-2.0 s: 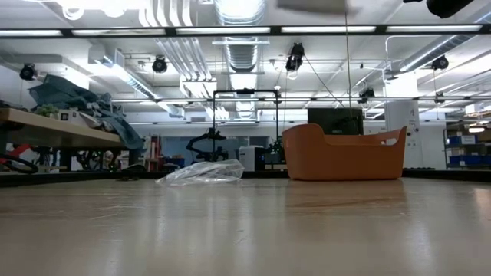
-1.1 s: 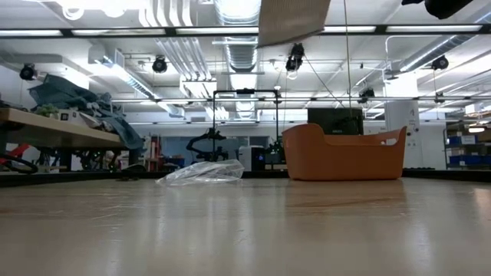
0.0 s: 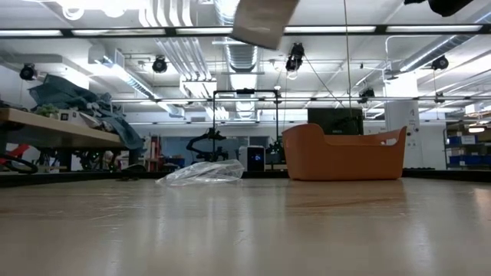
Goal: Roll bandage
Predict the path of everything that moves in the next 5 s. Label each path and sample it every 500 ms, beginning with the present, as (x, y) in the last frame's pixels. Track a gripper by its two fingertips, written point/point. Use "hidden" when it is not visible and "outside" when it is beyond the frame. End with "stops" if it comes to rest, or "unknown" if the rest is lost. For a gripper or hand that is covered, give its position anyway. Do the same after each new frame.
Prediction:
beige elastic bandage: (264, 21) (259, 26) (260, 34) (269, 44) (263, 44) (247, 48) (254, 46) (257, 42) (259, 38) (258, 31) (258, 31)

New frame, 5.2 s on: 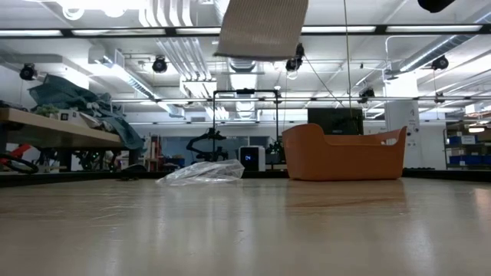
beige elastic bandage: (262, 29) (252, 21) (241, 12) hidden hidden hidden hidden hidden hidden hidden (296, 5)

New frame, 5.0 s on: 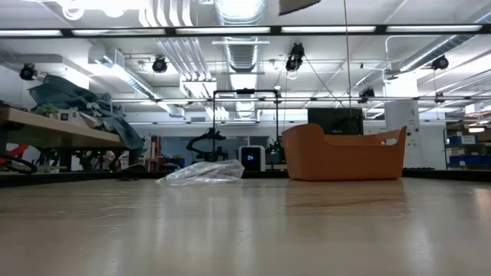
beige elastic bandage: (296, 5) (283, 3) (290, 5) hidden hidden hidden hidden hidden hidden (278, 31) (279, 26)

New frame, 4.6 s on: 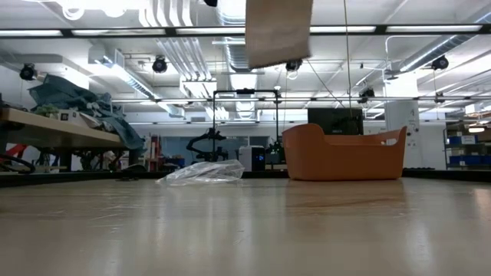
beige elastic bandage: (278, 31) (280, 25) (272, 15) (268, 12) (272, 15) (275, 17) hidden hidden hidden hidden hidden

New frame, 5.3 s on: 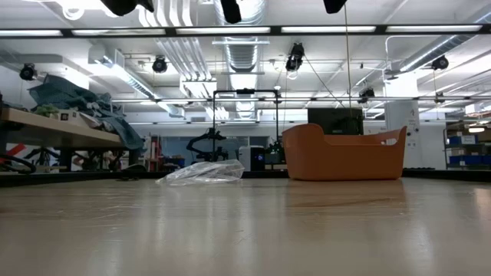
beige elastic bandage: hidden hidden hidden hidden hidden hidden (286, 41) (281, 92) (282, 138) (283, 149) (287, 154)
robot's left gripper: outside outside outside outside outside outside (241, 16)/outside (254, 49)/(256, 41) (258, 85)/(261, 81) (267, 98)/(271, 95) (266, 120)/(270, 120)
robot's right gripper: outside outside outside outside outside outside (301, 30)/(300, 31) (298, 66)/(297, 67) (288, 129)/(288, 131) (280, 130)/(286, 141) (295, 130)/(302, 143)

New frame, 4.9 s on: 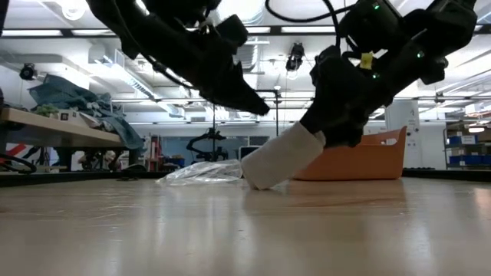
beige elastic bandage: (283, 156) (296, 155) (304, 161) (310, 164) (312, 166) (313, 167) (312, 166) (314, 139) (323, 103) (325, 98) (316, 103)
robot's left gripper: (265, 112)/(269, 111) (281, 137)/(285, 139) (286, 157)/(290, 159) (284, 160)/(288, 161) (288, 155)/(292, 157) (290, 154)/(294, 155) (291, 145)/(294, 145) (246, 146)/(246, 146) (198, 120)/(199, 120) (196, 134)/(200, 132) (201, 184)/(205, 184)
robot's right gripper: (292, 136)/(299, 149) (303, 131)/(309, 142) (317, 145)/(323, 155) (344, 150)/(345, 155) (338, 115)/(337, 121) (321, 162)/(323, 160) (319, 178)/(320, 177) (321, 164)/(321, 164) (331, 99)/(332, 103) (326, 122)/(328, 127) (315, 109)/(316, 114)

